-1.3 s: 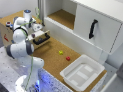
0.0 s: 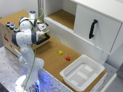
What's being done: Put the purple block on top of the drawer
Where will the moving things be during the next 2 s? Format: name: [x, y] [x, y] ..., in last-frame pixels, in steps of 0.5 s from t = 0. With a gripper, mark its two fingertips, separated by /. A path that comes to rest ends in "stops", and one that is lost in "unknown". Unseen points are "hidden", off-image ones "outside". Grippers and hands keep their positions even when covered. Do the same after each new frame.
gripper: [36, 32]/[32, 34] [34, 29]/[33, 30] [28, 22]/[27, 24] [23, 21]/[22, 22] [24, 21]/[22, 22]

